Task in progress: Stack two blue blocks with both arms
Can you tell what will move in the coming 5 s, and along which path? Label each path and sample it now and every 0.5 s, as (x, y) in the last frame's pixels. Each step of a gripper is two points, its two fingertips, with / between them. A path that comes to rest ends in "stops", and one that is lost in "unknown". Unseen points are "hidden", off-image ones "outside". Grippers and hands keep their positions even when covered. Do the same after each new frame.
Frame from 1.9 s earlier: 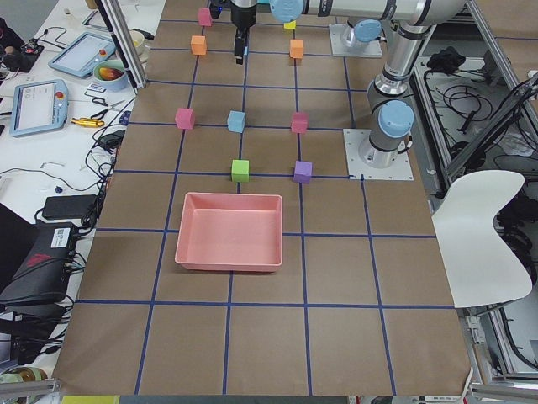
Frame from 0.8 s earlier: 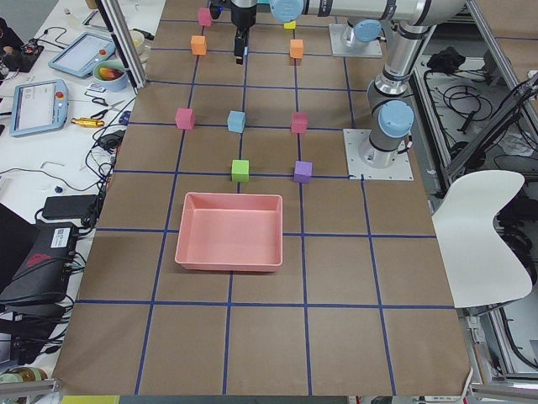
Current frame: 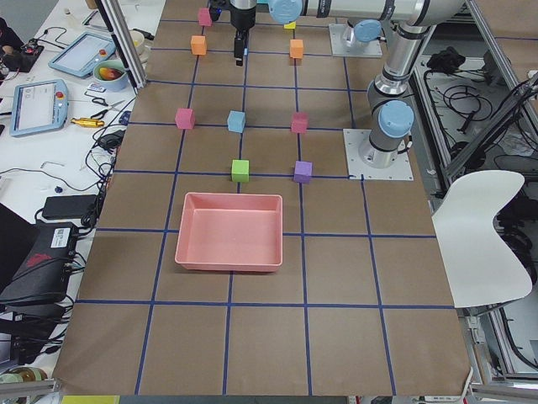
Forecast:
light blue block: (236, 122) (236, 122) (236, 122) (236, 122) (236, 122) (236, 122) (236, 122) (235, 122) (235, 121) (227, 116) (220, 110)
light blue block: (242, 46) (242, 46) (242, 46) (242, 46) (242, 46) (241, 44) (233, 44) (223, 58) (214, 72) hidden hidden
right gripper: (239, 66)/(240, 55) (238, 68)/(239, 57) (237, 69)/(239, 58) (235, 80)/(236, 68) (232, 99)/(233, 87) (231, 116)/(232, 104) (232, 124)/(233, 113) (233, 125)/(234, 115) (234, 125)/(234, 117) (227, 119)/(227, 111) (219, 113)/(220, 106)
left gripper: outside (241, 49)/(241, 40) (241, 49)/(242, 41) (241, 50)/(242, 42) (241, 49)/(241, 41) (239, 47)/(240, 40) (231, 46)/(232, 40) (222, 61)/(222, 54) (212, 75)/(213, 68) (213, 78)/(213, 70) (213, 81)/(214, 73)

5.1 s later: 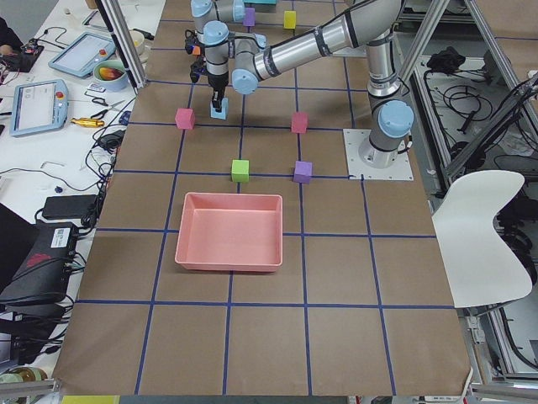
light blue block: (219, 109) (213, 99) (208, 89) (203, 79) (209, 72) (215, 66) (213, 66) stops
right gripper: (218, 112)/(219, 104) (213, 102)/(214, 94) (208, 92)/(209, 84) (203, 82)/(204, 74) (208, 75)/(209, 68) (214, 69)/(215, 61) (212, 69)/(213, 62) (211, 70)/(211, 62) (210, 70)/(211, 61) (210, 70)/(210, 60) (215, 65)/(216, 54)

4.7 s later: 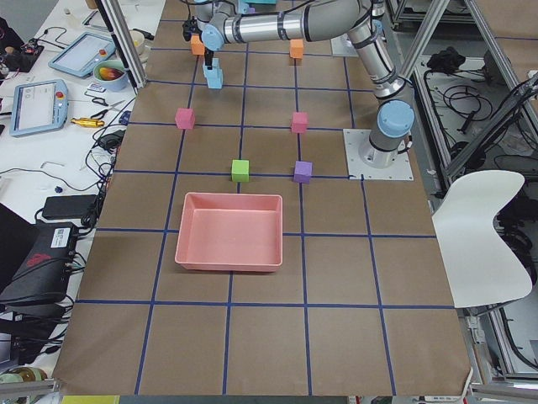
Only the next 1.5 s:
right gripper: (209, 70)/(210, 59) (218, 62)/(220, 52) (228, 56)/(229, 45) (240, 65)/(242, 54)

